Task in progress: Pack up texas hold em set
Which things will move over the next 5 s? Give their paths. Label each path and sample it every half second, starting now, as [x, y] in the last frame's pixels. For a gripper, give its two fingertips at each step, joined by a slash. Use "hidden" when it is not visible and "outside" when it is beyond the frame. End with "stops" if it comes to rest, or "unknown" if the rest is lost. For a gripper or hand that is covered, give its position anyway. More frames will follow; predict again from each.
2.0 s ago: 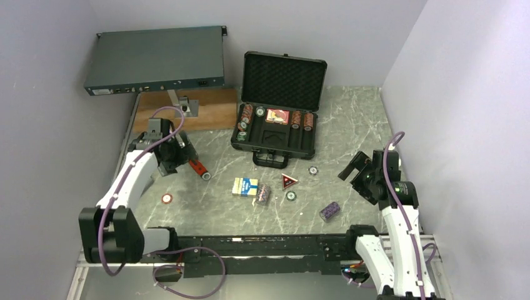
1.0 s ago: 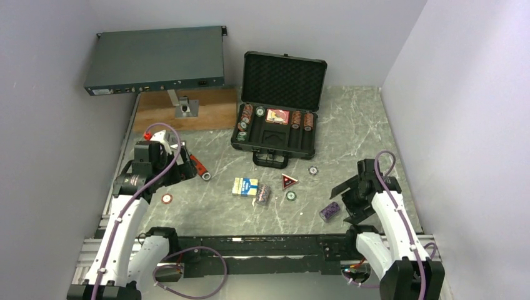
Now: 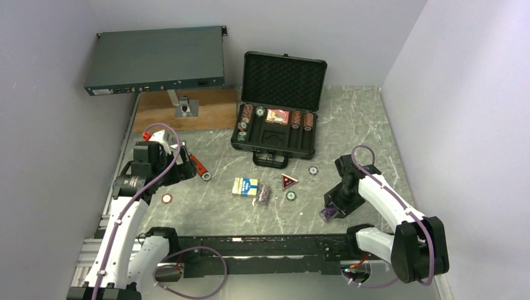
purple chip stack: [330, 211] [330, 211] [332, 205] [329, 165] [318, 139] [309, 134] stops
robot's right gripper: [328, 206]/[336, 216] [328, 206]/[336, 216] [330, 201]/[337, 208] [326, 159]/[336, 164] [313, 135]/[323, 136] [303, 129]/[312, 130] [303, 132]/[311, 133] [303, 134]/[312, 135] [303, 133]/[312, 134] [303, 133]/[312, 134] [301, 115]/[321, 118]

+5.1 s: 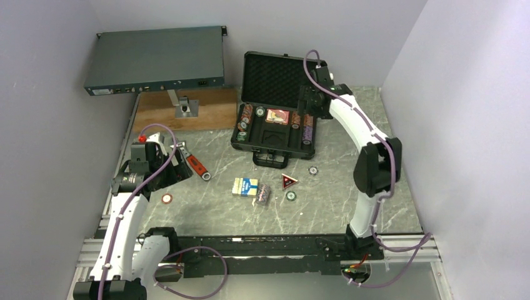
robot's left gripper: [170, 181]/[191, 172] [170, 181]/[192, 172] [170, 181]/[192, 172] [170, 181]/[192, 172] [170, 181]/[192, 172] [179, 180]/[203, 175] [191, 180]/[214, 182] [192, 178]/[214, 182] [188, 176]/[211, 180] stops
robot's right gripper: [302, 115]/[321, 118] [308, 148]/[309, 148] [306, 147]/[307, 147] [305, 138]/[313, 139] [303, 141]/[320, 146] [303, 156]/[324, 164] [289, 163]/[310, 172] [264, 179]/[283, 187] [256, 190]/[273, 196] [255, 189]/[270, 194] [259, 192]/[271, 197]

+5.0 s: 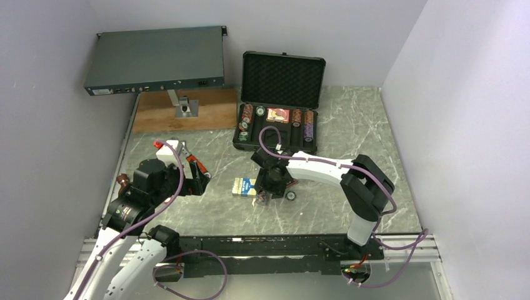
grey and red chip stack: [263, 195] [263, 195] [264, 193] [270, 179] [283, 153] [295, 138] [296, 134] [296, 136] [296, 137] [296, 136] [296, 132]
robot's right gripper: [259, 192]/[272, 197] [259, 192]/[268, 196] [262, 193]/[271, 195] [265, 177]/[275, 178] [279, 150]/[289, 150] [291, 134]/[300, 134] [291, 133]/[300, 133] [291, 137]/[300, 137] [292, 137]/[301, 138] [292, 137]/[301, 137] [293, 130]/[301, 131]

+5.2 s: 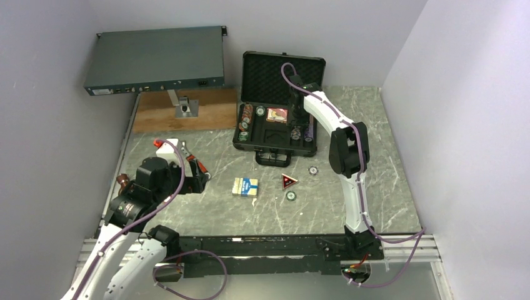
robot's right gripper: [293, 130]/[301, 130] [290, 124]/[304, 126] [293, 107]/[310, 111] [303, 140]/[321, 143] [285, 167]/[302, 164] [257, 170]/[272, 160] [245, 188]/[255, 172] [243, 194]/[252, 177] [243, 196]/[251, 177] [244, 197]/[250, 180] [244, 197]/[248, 183]

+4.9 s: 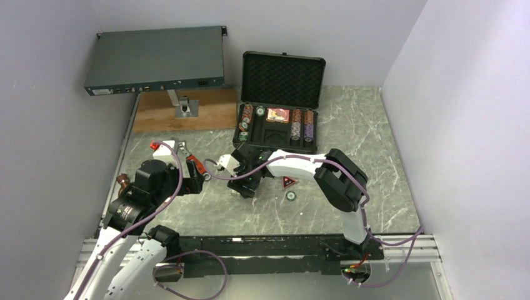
blue and cream card deck: [244, 187] [249, 192] [254, 181] [261, 151] [267, 121] [270, 128] [273, 135] [275, 135] [278, 130] [277, 133] [276, 136]
robot's right gripper: [244, 196]/[249, 183] [250, 201]/[254, 187] [255, 189]/[260, 174] [260, 149]/[266, 134] [265, 125]/[272, 112] [269, 139]/[274, 126] [273, 146]/[277, 132] [275, 145]/[278, 132] [277, 135]/[281, 122] [276, 143]/[279, 129] [275, 144]/[278, 130]

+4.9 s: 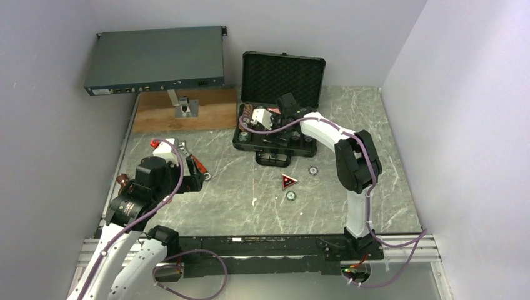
robot's right gripper: [275, 144]/[278, 130] [273, 150]/[278, 130] [260, 116]/[278, 103] [262, 113]/[283, 115] [273, 126]/[276, 126] [275, 128]/[277, 128] [273, 131]/[277, 132] [270, 135]/[277, 136] [269, 133]/[290, 133] [293, 160]/[318, 161] [299, 178]/[323, 182]

